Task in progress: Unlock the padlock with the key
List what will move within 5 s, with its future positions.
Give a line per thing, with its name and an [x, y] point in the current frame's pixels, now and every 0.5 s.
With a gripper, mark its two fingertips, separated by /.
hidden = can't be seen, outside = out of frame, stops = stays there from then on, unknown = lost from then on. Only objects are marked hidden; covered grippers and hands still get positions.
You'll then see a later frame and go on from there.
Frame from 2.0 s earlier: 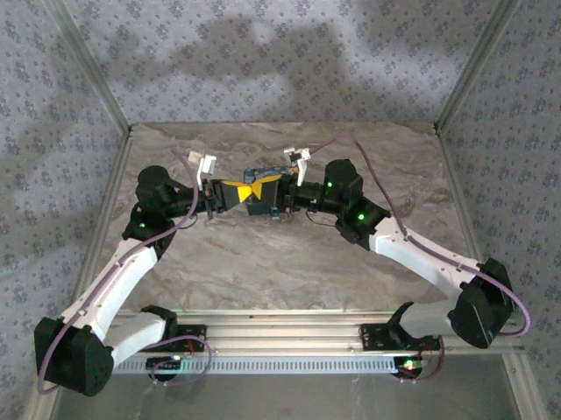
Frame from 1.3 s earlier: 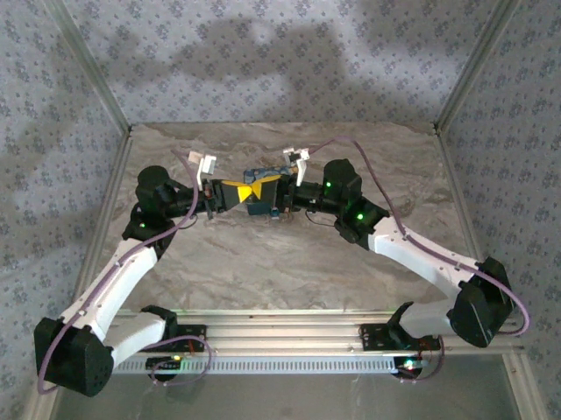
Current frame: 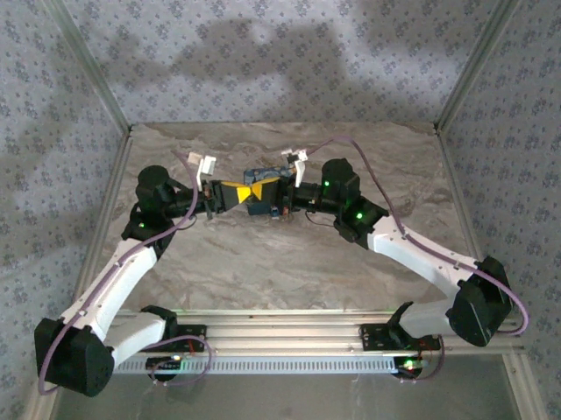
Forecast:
small silver key: [251, 189] [256, 194] [249, 217] [249, 221] [251, 221] [252, 219] [252, 219] [249, 218] [239, 220] hidden hidden
robot's left gripper: [249, 190]/[249, 190] [236, 201]/[241, 210] [246, 210]/[247, 218] [247, 212]/[248, 221] [250, 217]/[250, 221] [250, 217]/[250, 222] [250, 217]/[251, 220] [251, 219]/[251, 219] [235, 223]/[235, 223] [231, 231]/[231, 231] [230, 233]/[230, 233]
robot's right gripper: [254, 187]/[254, 187] [260, 189]/[261, 189] [252, 215]/[252, 215] [252, 216]/[252, 216] [253, 214]/[254, 214] [253, 214]/[253, 214] [253, 213]/[253, 213] [253, 207]/[259, 200] [275, 199]/[292, 197] [267, 213]/[282, 212] [271, 214]/[284, 214]

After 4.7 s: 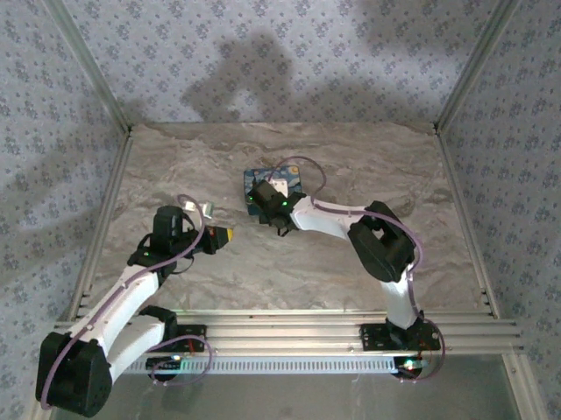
blue Starry Night tin box: [272, 191] [273, 189] [274, 187] [275, 186] [279, 188] [285, 191] [291, 195] stops
small silver key: hidden hidden hidden hidden [250, 229] [262, 223] [274, 218] [279, 213] stops
robot's left gripper: [230, 232]/[230, 232] [230, 233]/[230, 233] [229, 235]/[229, 235] [232, 235]/[232, 235] [249, 229]/[249, 229] [264, 223]/[264, 223] [272, 219]/[272, 219] stops
robot's right gripper: [268, 212]/[283, 212] [269, 212]/[282, 212] [272, 208]/[279, 209] [273, 209]/[278, 209] [281, 204]/[285, 205] stops

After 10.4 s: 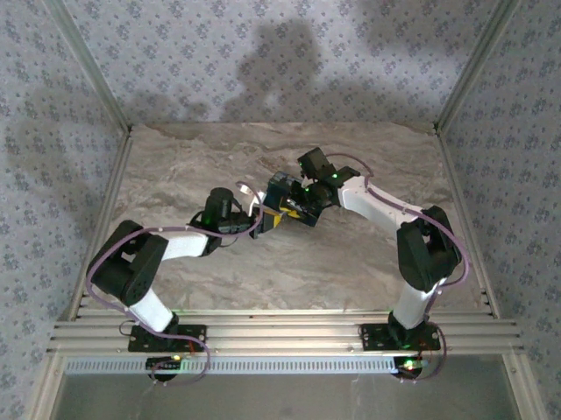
blue Starry Night tin box: [294, 199] [294, 199] [294, 199] [293, 198] [292, 198] [292, 198] [290, 198] [288, 199] [288, 202] [288, 207] [288, 211]
small silver key: [282, 215] [280, 218] [280, 218] [280, 217] [280, 217] [280, 216] [280, 217] [279, 220] [279, 227] [280, 235] [280, 242]
small blue padlock: [284, 213] [283, 214] [283, 214] [283, 214] [283, 214] [283, 214] [281, 215] [280, 217] [280, 224] [282, 232] [283, 238]
robot's left gripper: [278, 217]/[278, 217] [276, 221]/[276, 221] [276, 220]/[276, 220] [277, 220]/[277, 220] [278, 220]/[278, 220] [277, 218]/[277, 218] [276, 217]/[276, 217] [275, 218]/[275, 218] [274, 237]/[274, 237] [276, 242]/[276, 242] [277, 244]/[277, 244]
robot's right gripper: [283, 209]/[287, 211] [283, 209]/[287, 211] [283, 209]/[287, 211] [283, 209]/[287, 211] [283, 209]/[287, 212] [281, 208]/[285, 210] [279, 208]/[283, 210] [276, 211]/[280, 213] [272, 229]/[285, 235] [279, 232]/[293, 240] [276, 230]/[289, 238]

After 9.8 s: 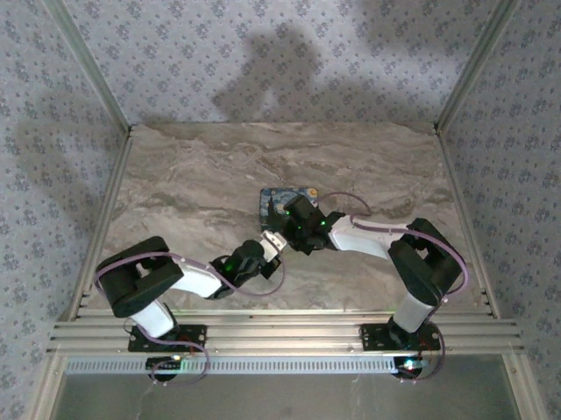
robot's left gripper: [280, 247]/[280, 247] [279, 246]/[279, 246] [280, 246]/[280, 246] [279, 246]/[279, 246] [279, 245]/[279, 245] [276, 242]/[281, 247] [259, 236]/[265, 241] [249, 235]/[255, 240] [246, 240]/[253, 245] [242, 239]/[250, 244] [244, 232]/[252, 238]
robot's right gripper: [284, 238]/[286, 240] [278, 234]/[290, 244] [281, 234]/[290, 242] [283, 237]/[288, 241] [286, 238]/[286, 238] [288, 240]/[288, 240] [294, 242]/[294, 242] [294, 241]/[294, 241] [286, 233]/[286, 233] [290, 230]/[290, 230] [296, 230]/[296, 230]

